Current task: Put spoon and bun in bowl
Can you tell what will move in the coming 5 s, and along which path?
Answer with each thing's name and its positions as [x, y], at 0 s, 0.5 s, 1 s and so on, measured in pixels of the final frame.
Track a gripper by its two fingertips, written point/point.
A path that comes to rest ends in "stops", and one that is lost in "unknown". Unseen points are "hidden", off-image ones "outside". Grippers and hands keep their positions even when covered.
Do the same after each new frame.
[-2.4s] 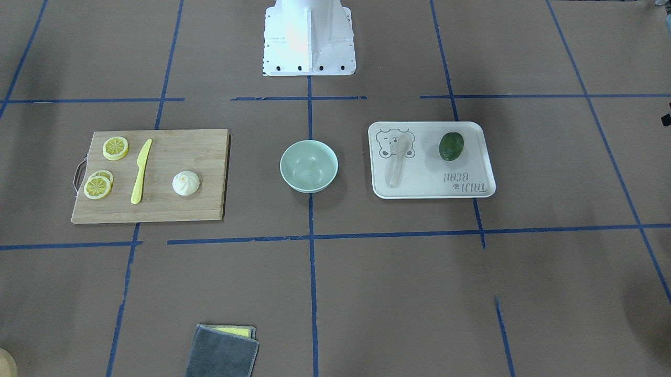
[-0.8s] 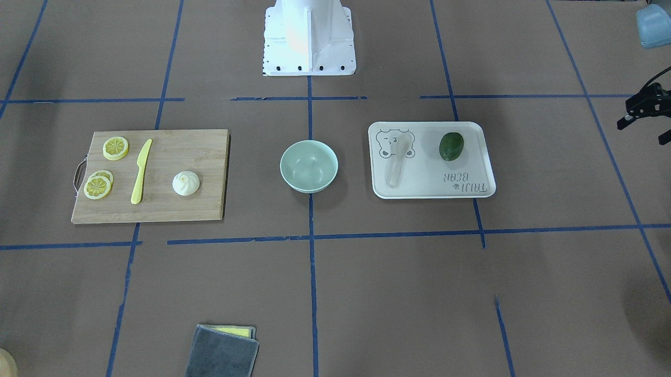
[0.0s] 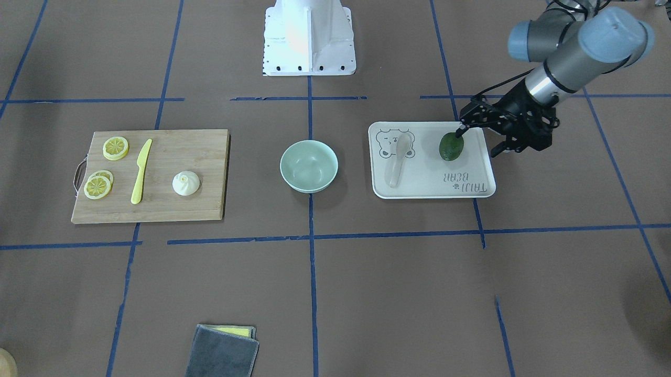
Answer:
white spoon: [399, 158] [399, 158] [399, 158] [399, 158] [399, 158] [398, 158] [384, 158] [355, 163] [320, 171] [318, 175] [316, 178]
robot's left gripper: [491, 154]/[458, 136] [425, 159]/[394, 146] [414, 163]/[387, 153] [412, 168]/[387, 159] [407, 169]/[389, 162] [401, 167]/[392, 163] [392, 165]/[386, 163] [352, 163]/[346, 161] [320, 171]/[314, 171] [319, 174]/[312, 174] [330, 174]/[318, 174]

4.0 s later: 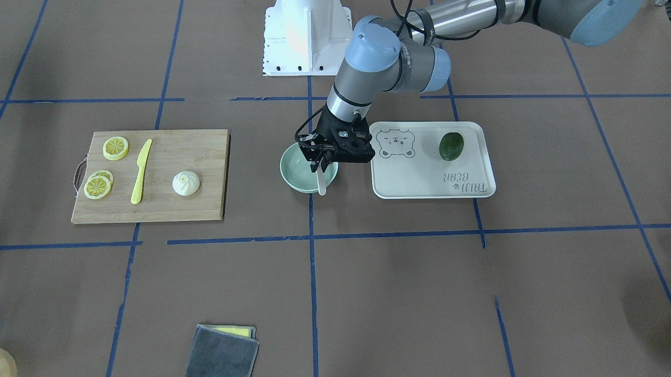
white round bun: [186, 183] [186, 183] [186, 183] [186, 183] [186, 183] [186, 183] [186, 183] [187, 183] [191, 181] [195, 179] [231, 175]
robot's left gripper: [320, 171]/[313, 171] [319, 174]/[312, 174] [331, 174]/[318, 174] [356, 169]/[335, 167] [416, 161]/[394, 156] [438, 156]/[414, 150] [439, 155]/[414, 150] stops
robot's right gripper: outside outside outside [21, 126]/outside [114, 150]/[76, 157] [179, 169]/[142, 173] [198, 175]/[162, 179] [204, 182]/[169, 185] [199, 185]/[176, 187] [202, 182]/[187, 183] [253, 170]/[238, 170]

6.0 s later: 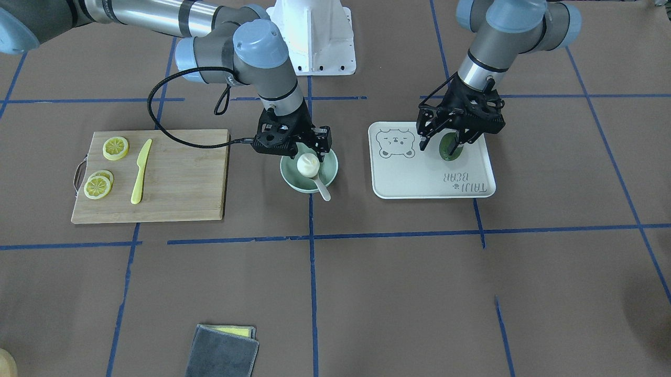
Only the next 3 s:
robot's left gripper: [448, 154]/[422, 149] [457, 155]/[431, 150] [500, 157]/[473, 147] [603, 149]/[572, 137] outside/[656, 112] outside/[655, 109] outside/[655, 114]
robot's right gripper: [321, 160]/[295, 157] [315, 159]/[280, 155] [219, 161]/[183, 159] [76, 163]/[34, 168] outside outside outside

